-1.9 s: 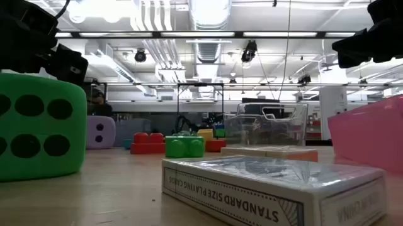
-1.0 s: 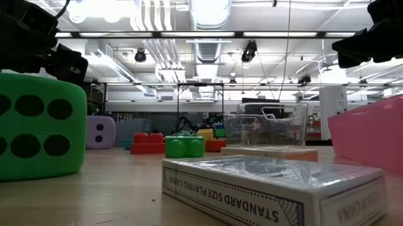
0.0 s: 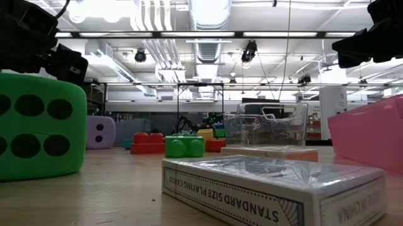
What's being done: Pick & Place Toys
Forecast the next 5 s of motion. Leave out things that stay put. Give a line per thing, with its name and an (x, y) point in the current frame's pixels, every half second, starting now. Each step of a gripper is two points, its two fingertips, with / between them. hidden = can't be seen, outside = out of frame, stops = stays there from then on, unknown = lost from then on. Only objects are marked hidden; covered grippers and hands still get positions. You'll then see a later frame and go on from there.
robot's left gripper: (79, 58)/(56, 45) (79, 58)/(56, 45) (86, 59)/(65, 48) (105, 56)/(95, 45) (107, 65)/(100, 55) (106, 71)/(99, 61) (106, 72)/(99, 62) (106, 72)/(100, 63) (108, 77)/(103, 66) (109, 82)/(102, 62) (109, 92)/(103, 75)
robot's right gripper: (334, 46)/(334, 46) (334, 46)/(334, 46) (334, 46)/(334, 46) (333, 41)/(333, 41) outside outside (318, 20)/(318, 20) (308, 34)/(308, 34) (291, 41)/(284, 50) (267, 73)/(263, 84) (260, 100)/(261, 111)

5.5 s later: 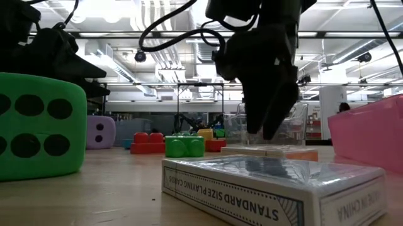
red playing card box: (269, 154) (269, 154) (269, 154) (261, 145) (217, 100) (186, 62) (203, 51) (220, 41) (248, 74) (258, 107) (258, 123)
robot's left gripper: (109, 93)/(105, 77) (109, 93)/(106, 78) (109, 95)/(106, 80) (109, 98)/(107, 85) stops
robot's right gripper: (251, 132)/(267, 139) (246, 138)/(268, 146) (261, 187)/(278, 178) (268, 173)/(275, 167) (239, 125)/(243, 124) (164, 57)/(171, 72) (181, 55)/(184, 73) (210, 36)/(215, 48) (243, 76)/(252, 78) (252, 109)/(261, 107) (244, 112)/(255, 110)

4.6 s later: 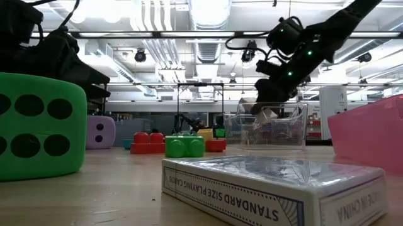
red playing card box: (259, 114) (257, 125) (256, 137) (254, 144) (254, 144) (254, 144) (254, 144) hidden hidden (254, 144) (254, 144)
blue playing card box: (274, 191) (274, 191) (274, 191) (271, 191) (265, 193) (259, 194) (258, 194) (297, 137) (289, 124) (250, 60) hidden
robot's right gripper: (251, 111)/(259, 109) (243, 110)/(253, 108) (232, 82)/(238, 89) (239, 44)/(244, 77) (245, 85)/(259, 118) (212, 137)/(245, 154) (192, 168)/(241, 173) (250, 207)/(274, 183) (279, 191)/(281, 183) (234, 119)/(235, 119) outside

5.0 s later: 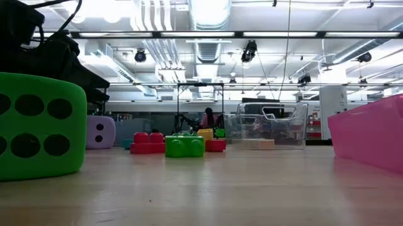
blue playing card box: hidden (92, 4) (210, 26) (249, 78) (258, 101) (267, 123) (283, 129) stops
robot's left gripper: (108, 99)/(108, 88) (108, 100)/(108, 89) (108, 100)/(108, 89) (108, 100)/(108, 89) (108, 100)/(108, 89) (109, 99)/(108, 90) (116, 76)/(112, 62) (122, 61)/(118, 40) (134, 72)/(137, 61) (113, 85)/(123, 85) (106, 112)/(120, 118)
robot's right gripper: outside outside (186, 29)/(187, 31) (238, 88)/(240, 88) (246, 108)/(248, 108) (238, 104)/(247, 103) (213, 26)/(215, 38) (227, 28)/(221, 42) (254, 43)/(248, 56) (256, 62)/(251, 76) (256, 50)/(251, 62)

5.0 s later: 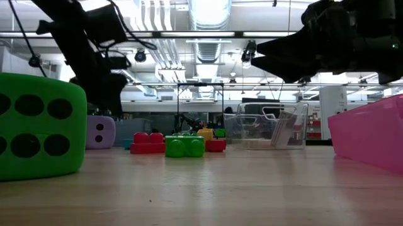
purple foam die: (98, 132) (98, 132) (98, 132) (97, 132) (99, 128) (115, 112) (131, 96) (123, 115) (135, 130) stops
robot's left gripper: (107, 111)/(120, 117) (91, 112)/(104, 124) (90, 118)/(99, 130) (90, 122)/(94, 127) (91, 116)/(94, 119) (116, 96)/(119, 96) (119, 83)/(120, 83) (110, 97)/(111, 97) (115, 96)/(116, 96) (130, 97)/(133, 96) (133, 90)/(123, 69)

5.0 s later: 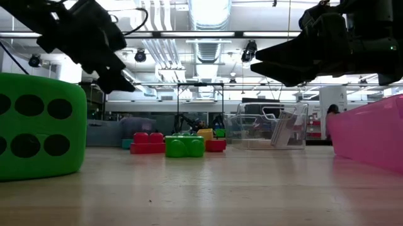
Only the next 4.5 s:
green foam die: (31, 127) (31, 127) (31, 127) (31, 127) (31, 127) (33, 117) (80, 67) (142, 52) (159, 80) (151, 90)
robot's left gripper: (133, 90)/(123, 69) (111, 74)/(86, 36) (63, 99)/(35, 41) (52, 137)/(26, 89) (42, 127)/(31, 107) (46, 107)/(42, 100) (91, 51)/(91, 50) (134, 44)/(133, 44) (151, 72)/(151, 72) (142, 82)/(142, 82)

